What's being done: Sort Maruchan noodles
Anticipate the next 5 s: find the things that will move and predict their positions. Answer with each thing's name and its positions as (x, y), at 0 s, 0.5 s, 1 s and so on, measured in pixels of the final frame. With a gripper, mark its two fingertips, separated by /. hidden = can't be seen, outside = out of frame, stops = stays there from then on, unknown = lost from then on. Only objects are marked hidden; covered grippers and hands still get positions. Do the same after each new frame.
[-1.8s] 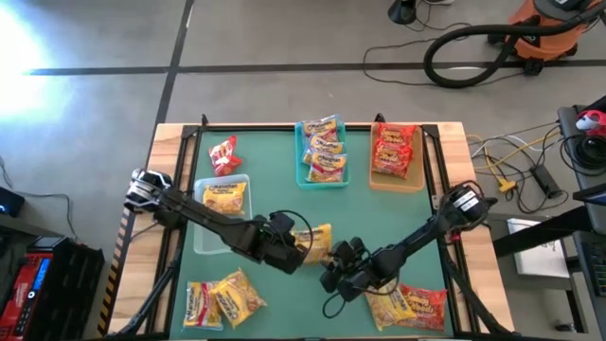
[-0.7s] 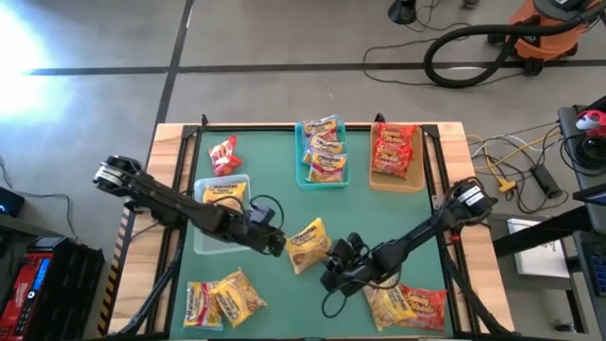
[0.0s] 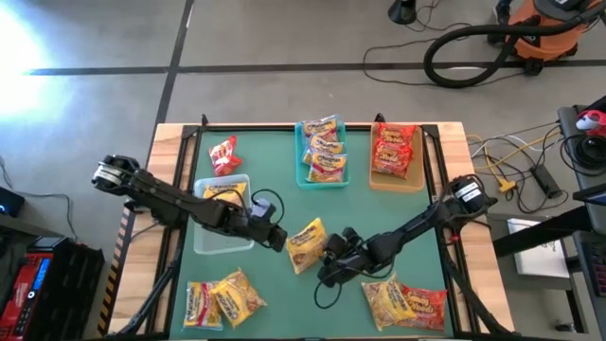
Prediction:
yellow Maruchan noodle packet: (308, 245) (305, 243) (306, 242) (305, 241) (302, 237) (299, 234) stops
orange shop vacuum: (549, 27) (549, 27) (549, 27) (548, 26) (548, 26) (547, 26) (543, 25) (539, 25) (534, 24) (523, 21) (517, 20)
robot's left gripper: (283, 230)/(286, 232) (287, 230)/(294, 237) (299, 236)/(305, 242) (298, 243)/(300, 247) (298, 236)/(298, 236) (296, 238)/(296, 238) (295, 237)/(296, 240) (290, 226)/(293, 238) (290, 227)/(294, 239) (288, 226)/(292, 238) (285, 217)/(290, 229)
robot's right gripper: (319, 256)/(323, 251) (319, 249)/(323, 244) (319, 247)/(323, 243) (322, 250)/(326, 245) (330, 251)/(334, 246) (325, 247)/(329, 243) (313, 248)/(317, 244) (309, 244)/(313, 240) (308, 246)/(312, 242) (305, 240)/(309, 236) (306, 238)/(309, 235)

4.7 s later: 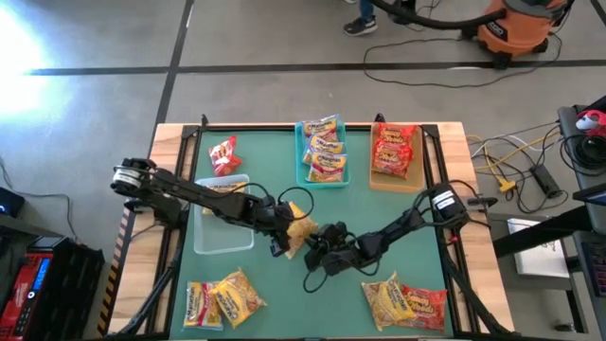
yellow Maruchan noodle packet: (298, 230) (297, 230) (296, 229) (295, 228) (293, 229) (293, 230) (288, 228) (280, 224) (237, 217) (214, 217) (218, 217)
robot's left gripper: (286, 225)/(290, 237) (283, 217)/(288, 229) (281, 217)/(287, 229) (283, 211)/(289, 222) (284, 218)/(292, 226) (289, 226)/(295, 233) (291, 231)/(293, 233) (283, 225)/(283, 226) (234, 218)/(234, 218) (213, 219)/(214, 219) (215, 212)/(217, 217)
robot's right gripper: (306, 238)/(310, 235) (304, 239)/(307, 236) (303, 232)/(306, 229) (305, 235)/(308, 232) (305, 236)/(308, 233) (305, 236)/(308, 233) (312, 237)/(315, 233) (319, 247)/(322, 243) (321, 251)/(323, 247) stops

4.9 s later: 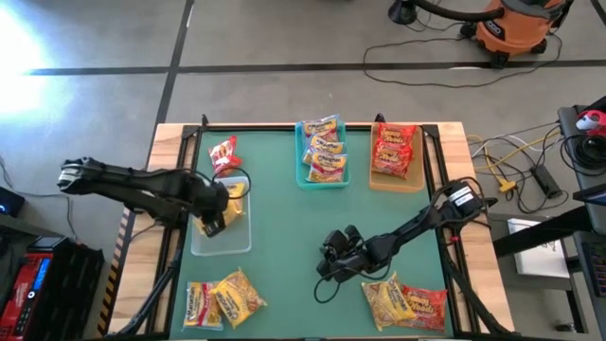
yellow Maruchan noodle packet: (388, 302) (388, 302) (388, 297) (387, 291) (377, 278) (354, 257) (353, 256) (349, 252) (346, 247) (346, 245) (344, 242)
robot's left gripper: (216, 213)/(218, 216) (214, 196)/(220, 204) (251, 194)/(258, 201) (287, 217)/(291, 225) (313, 230)/(315, 238) (311, 234)/(313, 242) (309, 234)/(311, 243) (305, 233)/(308, 243) (304, 234)/(307, 244) (307, 248)/(312, 255) (316, 251)/(320, 256)
robot's right gripper: (321, 250)/(323, 247) (323, 261)/(326, 258) (344, 285)/(347, 282) (389, 319)/(392, 315) (387, 285)/(389, 281) (355, 254)/(359, 251) (345, 276)/(349, 274) (366, 264)/(370, 261) (361, 260)/(365, 257) (359, 255)/(363, 252) (357, 252)/(361, 249)

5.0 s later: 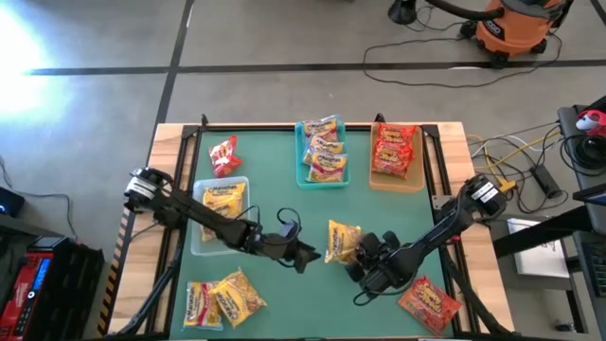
robot's left gripper: (316, 251)/(320, 256) (322, 251)/(330, 258) (324, 243)/(335, 251) (332, 246)/(342, 254) (334, 249)/(339, 253) (336, 248)/(337, 249) (326, 244)/(328, 245) (318, 242)/(324, 247) (322, 230)/(333, 239) (330, 234)/(340, 242) (333, 242)/(343, 249)
robot's right gripper: (357, 252)/(361, 249) (354, 252)/(358, 249) (353, 252)/(356, 249) (352, 252)/(355, 249) (355, 261)/(357, 257) (362, 263)/(365, 259) (360, 262)/(363, 259) (346, 254)/(349, 251) stops

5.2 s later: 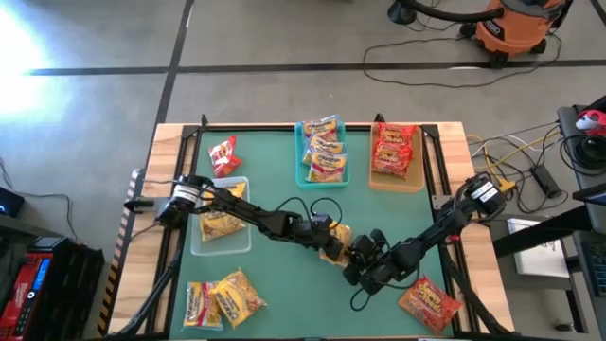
yellow Maruchan noodle packet: (335, 244) (334, 247) (326, 245) (256, 233) (222, 233) (215, 235) stops
robot's left gripper: (334, 243)/(341, 248) (336, 248)/(339, 250) (328, 245)/(330, 248) (259, 229)/(261, 233) (218, 232)/(220, 236) (209, 231)/(213, 239) (223, 208)/(226, 218) (228, 242)/(232, 250) (225, 290)/(232, 295) (222, 302)/(230, 307) (224, 289)/(232, 294)
robot's right gripper: (345, 254)/(348, 251) (354, 263)/(356, 259) (358, 267)/(360, 262) (358, 265)/(360, 261) (355, 258)/(357, 253) (354, 257)/(356, 253) (350, 250)/(353, 247) (331, 251)/(334, 247) (328, 253)/(330, 250) stops

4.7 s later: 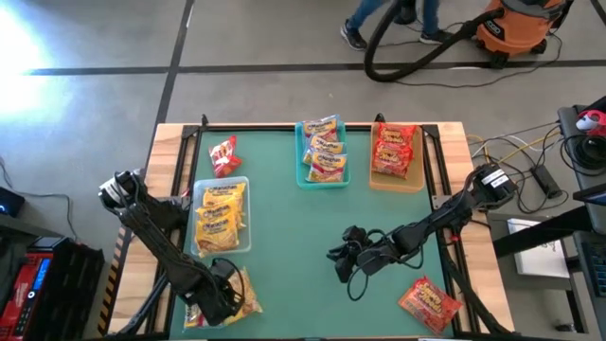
yellow Maruchan noodle packet: (236, 297) (244, 296) (247, 294) (247, 293) (266, 277) (280, 264) (281, 261) (281, 258) stops
robot's left gripper: (220, 294)/(228, 299) (234, 290)/(241, 294) (247, 283)/(255, 287) (234, 304)/(242, 308) (257, 297)/(264, 301) (284, 277)/(291, 281) (282, 282)/(289, 286) (266, 283)/(274, 286) (262, 282)/(269, 285) (265, 275)/(273, 277) (270, 267)/(277, 269)
robot's right gripper: (327, 255)/(329, 252) (327, 255)/(329, 252) (327, 255)/(329, 252) (327, 255)/(329, 252) (327, 255)/(329, 252) (327, 255)/(329, 252) (320, 257)/(322, 253) (304, 267)/(305, 263) (291, 263)/(293, 259) (295, 263)/(296, 259) (301, 264)/(302, 259)

